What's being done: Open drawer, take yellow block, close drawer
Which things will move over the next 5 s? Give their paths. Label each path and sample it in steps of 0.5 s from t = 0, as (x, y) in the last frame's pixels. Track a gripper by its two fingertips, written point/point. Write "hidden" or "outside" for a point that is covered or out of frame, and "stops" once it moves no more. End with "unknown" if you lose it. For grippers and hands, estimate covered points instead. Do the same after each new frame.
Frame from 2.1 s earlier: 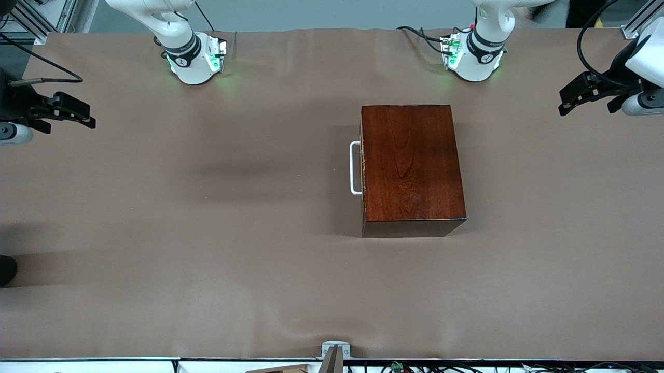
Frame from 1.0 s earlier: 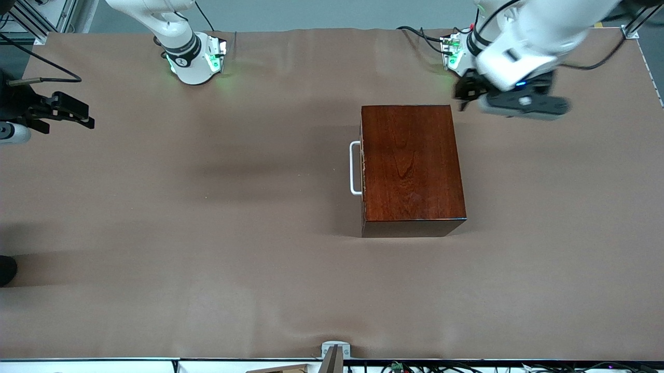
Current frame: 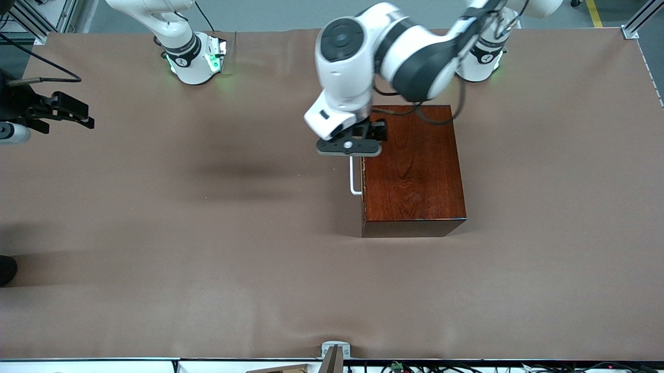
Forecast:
wooden drawer with white handle: (405, 169) (405, 169) (405, 169) (405, 169) (405, 169) (402, 169) (391, 169) (381, 169) (375, 169) stops
robot's left gripper: (337, 143)/(373, 144) (316, 153)/(346, 153) (320, 161)/(348, 156) (324, 166)/(351, 159) (327, 167)/(354, 162) (324, 168)/(351, 163) (310, 169)/(337, 164) (300, 170)/(328, 164) (295, 169)/(323, 163) (286, 169)/(315, 162) (283, 167)/(313, 159)

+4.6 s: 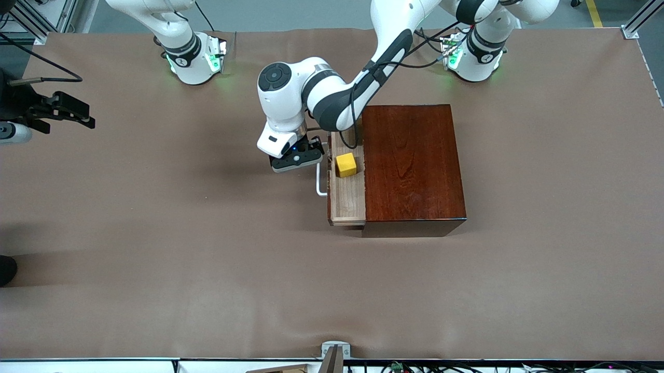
robot's left gripper: (285, 168)/(313, 161) (282, 162)/(313, 154) (365, 146)/(406, 135) (469, 148)/(515, 140) (481, 144)/(528, 140) (513, 141)/(562, 138) (555, 133)/(606, 130) (566, 129)/(615, 128) (561, 132)/(608, 131) (559, 128)/(604, 128) (557, 129)/(602, 128)
robot's right gripper: (50, 129)/(92, 124) (50, 130)/(92, 125) (63, 146)/(102, 142) (70, 148)/(109, 146) (118, 138)/(156, 144) (162, 138)/(196, 152) (223, 145)/(251, 165) (270, 148)/(291, 172) (317, 153)/(331, 180) (332, 151)/(343, 178) (339, 148)/(349, 174)

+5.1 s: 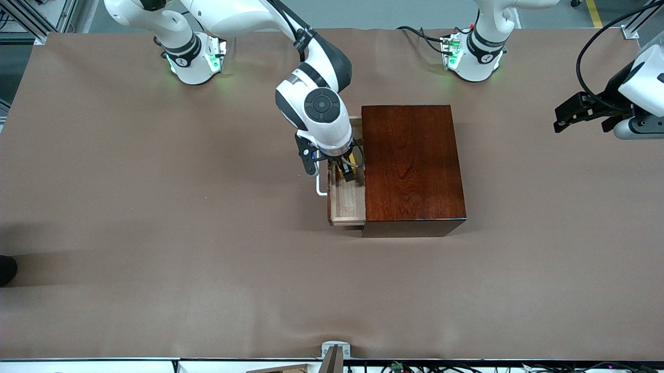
wooden drawer with white handle: (371, 169) (371, 169) (371, 169) (371, 169) (371, 169) (371, 169) (371, 169) (375, 169) (380, 169) (386, 169) (393, 169)
yellow block: (345, 164) (347, 165) (320, 164) (293, 164) (266, 164) (223, 176) (179, 189) (160, 193) (156, 192) stops
robot's left gripper: (557, 129)/(602, 128) (556, 129)/(601, 128) (546, 128)/(591, 128) (481, 117)/(524, 119) (412, 123)/(451, 120) (332, 142)/(366, 130) (289, 165)/(315, 148) (284, 181)/(304, 162) (297, 187)/(314, 167) (312, 187)/(328, 165) (328, 188)/(342, 164)
robot's right gripper: (339, 148)/(348, 175) (343, 158)/(349, 174) (343, 154)/(348, 170) (318, 163)/(325, 180) (256, 160)/(268, 177) (192, 175)/(208, 188) (154, 193)/(170, 199) (134, 194)/(149, 196) (138, 194)/(152, 194) (139, 192)/(156, 193) (126, 191)/(152, 191)

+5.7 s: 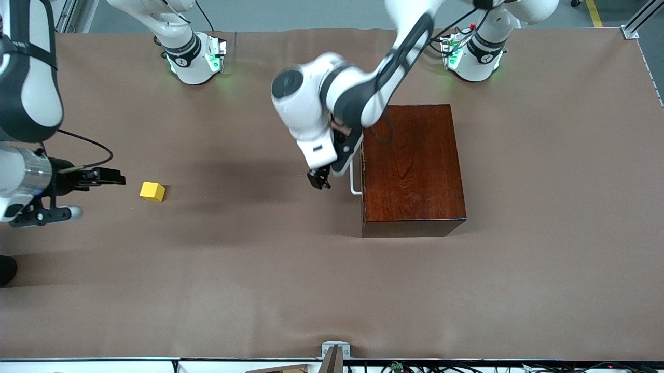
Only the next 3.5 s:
robot's left gripper: (328, 186)/(342, 160) (386, 165)/(413, 138) (508, 138)/(550, 123) (569, 119)/(613, 114) (576, 121)/(620, 118) (571, 119)/(617, 117) (553, 112)/(598, 108) (561, 106)/(607, 101)
robot's right gripper: (88, 186)/(122, 181) (65, 165)/(104, 156) (46, 130)/(89, 121) (57, 128)/(99, 119) (61, 125)/(103, 119) (56, 126)/(98, 121) stops

